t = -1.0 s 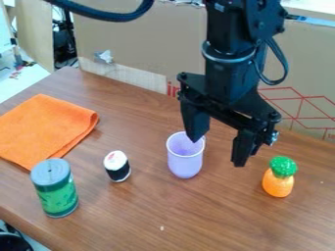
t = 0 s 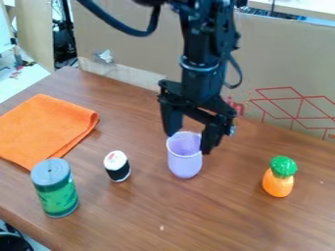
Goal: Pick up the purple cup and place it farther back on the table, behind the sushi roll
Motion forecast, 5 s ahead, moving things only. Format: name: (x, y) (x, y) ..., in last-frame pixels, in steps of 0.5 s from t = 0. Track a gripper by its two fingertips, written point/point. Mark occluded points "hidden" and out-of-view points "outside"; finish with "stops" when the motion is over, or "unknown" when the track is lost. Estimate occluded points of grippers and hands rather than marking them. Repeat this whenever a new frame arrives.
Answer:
purple cup: (185, 154) (185, 154) (185, 154) (182, 155) (179, 154) (200, 129) (182, 116) (166, 105) (160, 107) (153, 109) (150, 110)
black robot gripper: (171, 135)/(205, 152) (176, 142)/(209, 159) (181, 149)/(213, 165) (178, 159)/(200, 171) (187, 160)/(194, 165) (209, 139)/(216, 143) (190, 123)/(197, 127) (173, 111)/(180, 114) (164, 113)/(174, 117) (155, 115)/(169, 120) (146, 112)/(170, 116)

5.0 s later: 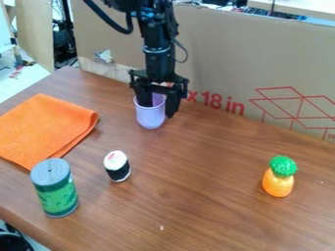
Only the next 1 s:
black robot gripper: (146, 112)/(170, 116) (118, 97)/(151, 104) (103, 111)/(137, 121)

